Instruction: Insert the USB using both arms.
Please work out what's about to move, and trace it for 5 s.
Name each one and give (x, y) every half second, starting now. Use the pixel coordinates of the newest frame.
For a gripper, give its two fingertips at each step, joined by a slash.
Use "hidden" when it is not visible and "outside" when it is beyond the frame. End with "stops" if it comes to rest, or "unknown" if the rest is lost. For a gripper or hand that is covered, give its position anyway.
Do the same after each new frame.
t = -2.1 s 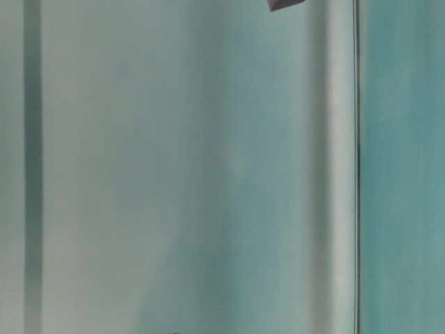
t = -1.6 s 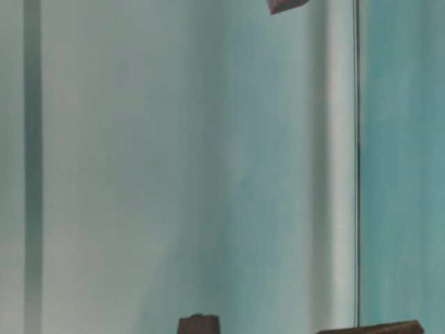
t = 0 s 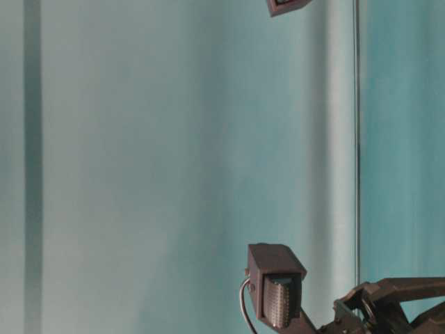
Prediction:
black USB socket on cable: hidden hidden hidden hidden hidden (201, 255) (198, 257) (193, 225) (203, 204) (213, 183) (220, 167)
black USB plug on cable: hidden hidden hidden hidden hidden hidden (198, 13) (214, 40) (219, 54) (224, 68) (226, 83)
left gripper: outside outside outside outside outside (192, 244)/(208, 251) (185, 248)/(209, 251) (179, 220)/(209, 219) (188, 200)/(219, 200) (198, 179)/(228, 180) (205, 163)/(235, 164)
right gripper: outside outside outside outside outside outside outside (209, 36)/(226, 32) (212, 51)/(230, 47) (216, 66)/(234, 62) (218, 82)/(237, 78)

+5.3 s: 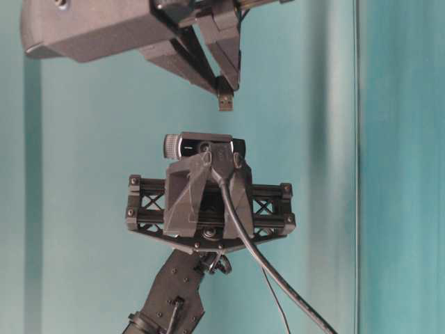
black USB socket on cable: (222, 161) (227, 157) (231, 155) (234, 155) (238, 156) (242, 157) (241, 154) (240, 150) (236, 149) (232, 150) (228, 151)
black USB plug on cable: (225, 93) (229, 109) (231, 113) (235, 121) (236, 122) (236, 122) (238, 122) (238, 122) (235, 122) (231, 122) (227, 121)
left gripper: (207, 157)/(237, 159) (211, 152)/(241, 155) (216, 150)/(245, 152) (218, 149)/(248, 152) (222, 150)/(252, 153) (227, 151)/(256, 154) (226, 149)/(256, 152) (225, 146)/(256, 149) (221, 144)/(252, 146) (217, 144)/(248, 146) (212, 143)/(244, 145)
right gripper: (216, 93)/(236, 89) (220, 109)/(240, 105) (223, 114)/(243, 109) (227, 123)/(248, 118) (227, 124)/(248, 119) (227, 124)/(249, 119) (230, 125)/(251, 121) (228, 128)/(250, 124) (224, 130)/(247, 126) (219, 130)/(243, 127) (214, 131)/(240, 127)

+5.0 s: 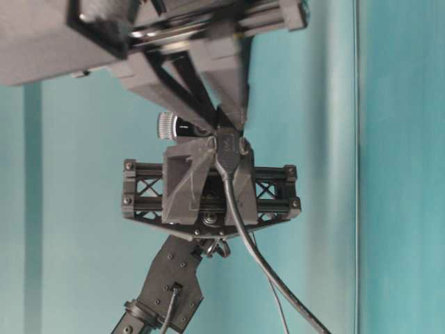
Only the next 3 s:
black USB socket on cable: (227, 151) (247, 142) (374, 164) (423, 146) hidden hidden hidden
black USB plug on cable: (227, 121) (246, 110) (367, 128) (414, 109) hidden hidden hidden
left gripper: (212, 143)/(243, 145) (235, 138)/(262, 137) (378, 160)/(384, 157) (428, 140)/(431, 137) outside outside (200, 189)/(209, 193)
right gripper: (214, 131)/(240, 127) (191, 114)/(253, 106) (94, 35)/(126, 45) (119, 18)/(128, 16) outside outside outside

